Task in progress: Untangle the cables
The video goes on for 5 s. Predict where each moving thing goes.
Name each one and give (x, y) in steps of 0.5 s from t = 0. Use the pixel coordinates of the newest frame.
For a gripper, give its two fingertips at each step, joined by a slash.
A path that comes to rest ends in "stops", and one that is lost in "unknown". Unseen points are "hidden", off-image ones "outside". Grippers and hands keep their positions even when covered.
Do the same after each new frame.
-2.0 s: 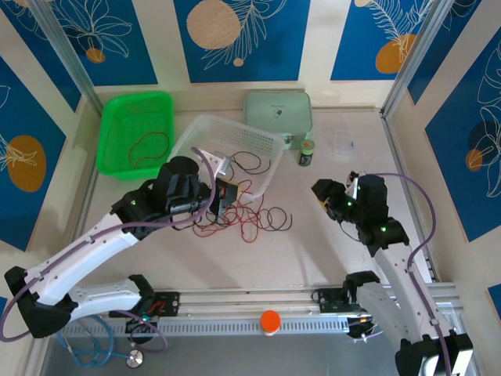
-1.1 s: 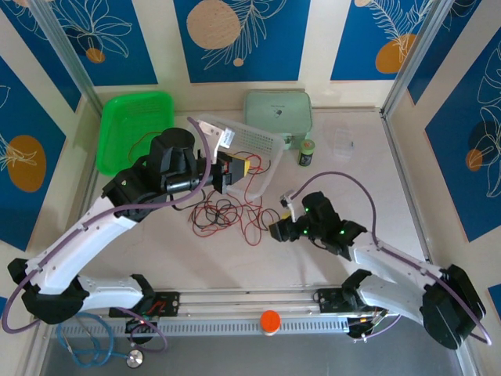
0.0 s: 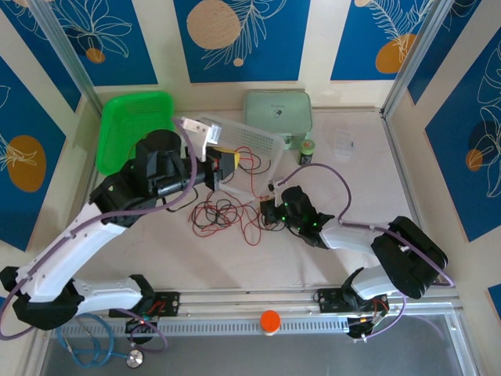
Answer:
red cable: (249, 172) (242, 163) (228, 148) (188, 104) (159, 108) (144, 131) (149, 154) stops
black cable: (211, 216) (211, 216) (211, 216) (211, 216) (211, 216) (211, 216) (211, 216) (211, 216) (211, 216) (211, 216) (222, 218)
red cable: (211, 217) (211, 217) (211, 217) (211, 217) (211, 217) (211, 217) (211, 217) (211, 217) (211, 217) (211, 217) (222, 220)
robot's left gripper: (237, 154)/(237, 154) (203, 138)/(203, 138) (197, 116)/(198, 116) (175, 59)/(175, 59) (135, 60)/(135, 60) (135, 110)/(135, 110) (141, 149)/(151, 141) (134, 134)/(156, 119) (164, 170)/(189, 164) (174, 199)/(198, 194) (189, 190)/(210, 193)
robot's right gripper: (263, 202)/(263, 202) (282, 200)/(282, 200) (275, 206)/(285, 202) (274, 208)/(291, 198) (276, 219)/(293, 209) (277, 223)/(294, 217) (283, 229)/(302, 234) (274, 226)/(290, 235) (252, 219)/(266, 220) (257, 220)/(262, 219) (262, 203)/(262, 203)

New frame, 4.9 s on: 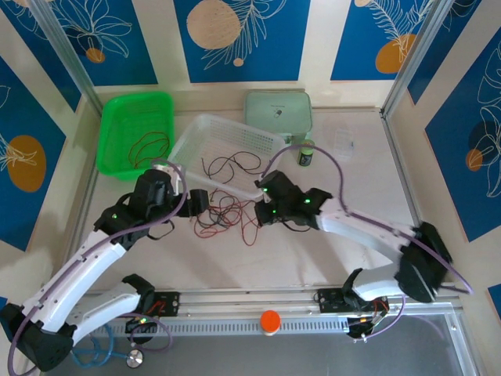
black cable: (264, 215) (265, 202) (265, 200) (262, 208) (256, 190) (255, 177) (254, 177) (247, 177) stops
black cable: (220, 212) (254, 219) (252, 221) (252, 224) (249, 228) stops
black cable: (214, 217) (253, 224) (252, 226) (253, 231) (249, 236) stops
red cable: (242, 219) (270, 223) (265, 221) (261, 230) (260, 232) (260, 231) stops
red cable: (214, 218) (250, 230) (250, 231) (244, 232) (241, 235) stops
robot's left gripper: (184, 195)/(206, 195) (223, 175)/(240, 188) (252, 186)/(260, 197) (237, 171)/(245, 180) (233, 164)/(247, 172) (231, 176)/(245, 177) (242, 173)/(249, 173) (232, 164)/(232, 164) (229, 162)/(229, 162) stops
robot's right gripper: (260, 210)/(261, 210) (269, 195)/(269, 194) (272, 193)/(272, 193) (265, 216)/(265, 216) (263, 208)/(263, 208) (260, 189)/(260, 189) (257, 189)/(257, 188) (264, 194)/(264, 194) (262, 209)/(270, 195) (284, 163)/(300, 166) (253, 155)/(261, 166)

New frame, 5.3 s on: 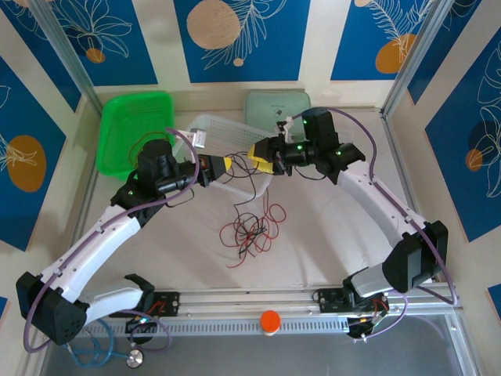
black cable: (244, 179) (250, 171) (260, 157) (266, 148) (274, 151) (284, 165) (284, 168) (280, 150) (279, 138) (266, 148) (253, 158)
black cable: (248, 237) (248, 237) (248, 237) (248, 237) (248, 235) (246, 225) stops
robot's left gripper: (229, 160)/(229, 160) (228, 161)/(228, 161) (230, 190)/(243, 196) (246, 201)/(264, 221) (246, 201)/(255, 209) (243, 182)/(243, 182) (218, 172)/(218, 172) (194, 147)/(194, 147) (197, 134)/(197, 134) (198, 138)/(198, 138) (202, 150)/(212, 150)
robot's right gripper: (249, 156)/(254, 163) (253, 153)/(253, 153) (278, 112)/(278, 112) (277, 105)/(277, 106) (283, 102)/(284, 103) (323, 126)/(323, 126) (356, 156)/(356, 156) (357, 146)/(357, 146) (377, 139)/(377, 139) (331, 129)/(331, 129) (256, 137)/(256, 137)

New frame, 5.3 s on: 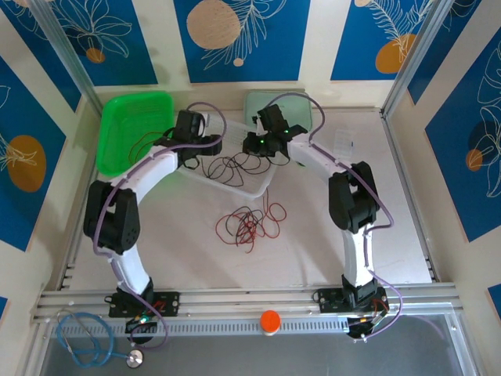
black cable: (245, 164) (245, 164) (229, 168) (225, 169) stops
black cable: (242, 222) (242, 222) (242, 222) (242, 222) (242, 222) (240, 219) (236, 213) (227, 206) (209, 198) (211, 199) (218, 200)
black cable: (247, 228) (247, 228) (247, 228) (247, 228) (247, 228) (245, 226) (243, 222) (238, 217) (215, 205) (216, 208) (224, 212)
red cable: (265, 219) (265, 219) (265, 219) (265, 219) (265, 219) (265, 220) (265, 220) (267, 219) (289, 207) (296, 208) (298, 211)
red cable: (237, 230) (237, 230) (237, 230) (237, 230) (237, 230) (237, 230) (236, 229) (234, 225) (217, 211) (218, 213) (223, 217)
robot's left gripper: (199, 142)/(217, 143) (204, 144)/(226, 150) (227, 217)/(239, 224) (233, 224)/(241, 228) (239, 223)/(241, 224) (238, 213)/(238, 213) (235, 211)/(235, 211) (227, 203)/(227, 203) (202, 190)/(202, 190) (199, 193)/(199, 193) (217, 194)/(217, 194)
robot's right gripper: (246, 149)/(248, 150) (233, 149)/(249, 149) (269, 176)/(281, 176) (277, 189)/(286, 190) (276, 195)/(284, 196) (255, 214)/(265, 214) (242, 229)/(251, 226) (258, 222)/(259, 222) (303, 212)/(304, 212) (317, 217)/(320, 218) (269, 222)/(287, 215)

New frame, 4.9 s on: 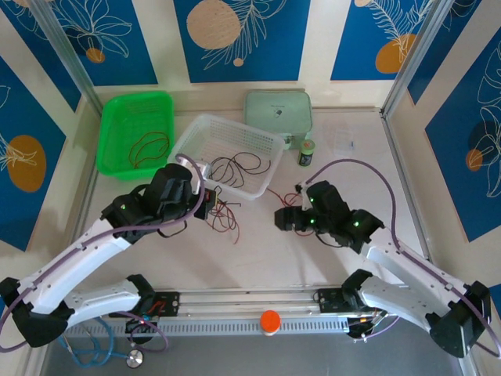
black cable: (217, 201) (220, 196) (212, 188) (191, 182) (184, 186) (171, 177) (170, 179) (214, 188) (233, 176) (232, 171) (234, 169)
black cable: (223, 214) (228, 203) (239, 192) (275, 196) (296, 217) (304, 211) (308, 208) (311, 210) stops
red cable: (223, 219) (225, 209) (230, 199) (236, 196) (239, 204) (237, 196) (249, 201) (254, 220) stops
robot's left gripper: (215, 194)/(215, 194) (221, 189)/(221, 189) (199, 182)/(199, 182) (162, 174)/(162, 174) (173, 173)/(173, 173) (153, 169)/(153, 169) (152, 170)/(152, 170) (210, 176)/(210, 176) (223, 168)/(223, 168) (221, 163)/(221, 163) (208, 161)/(208, 161)
robot's right gripper: (278, 216)/(297, 214) (235, 224)/(250, 211) (247, 198)/(248, 197) (312, 202)/(312, 202) (318, 225)/(318, 225) (328, 220)/(328, 220) (336, 216)/(337, 217) (309, 199)/(328, 205) (258, 200)/(276, 193) (233, 194)/(247, 186) (250, 181)/(251, 181)

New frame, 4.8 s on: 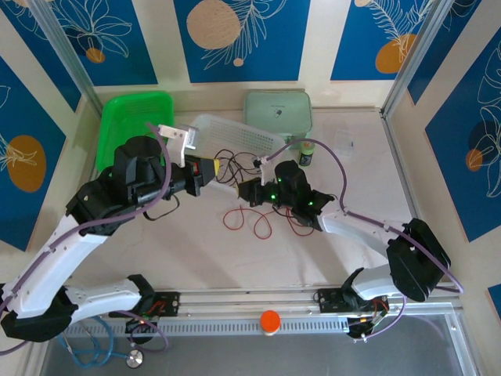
black cable: (229, 168) (240, 171) (279, 168) (264, 168) (252, 172) (250, 178) (252, 177) (254, 172) (258, 157) (262, 142) (259, 136)
robot's left gripper: (217, 162)/(217, 162) (206, 173)/(206, 173) (208, 185)/(232, 188) (214, 194)/(234, 214) (232, 177)/(249, 206) (243, 164)/(255, 199) (252, 161)/(263, 191) (256, 173)/(256, 173) (230, 172)/(231, 172) (207, 161)/(208, 161) (200, 143)/(201, 143)
robot's right gripper: (237, 186)/(239, 185) (269, 164)/(269, 164) (287, 132)/(287, 132) (282, 135)/(282, 135) (275, 140)/(275, 139) (266, 146)/(266, 146) (272, 148)/(272, 148) (276, 150)/(276, 150) (317, 131)/(317, 131) (334, 116)/(335, 116) (329, 124)/(329, 124)

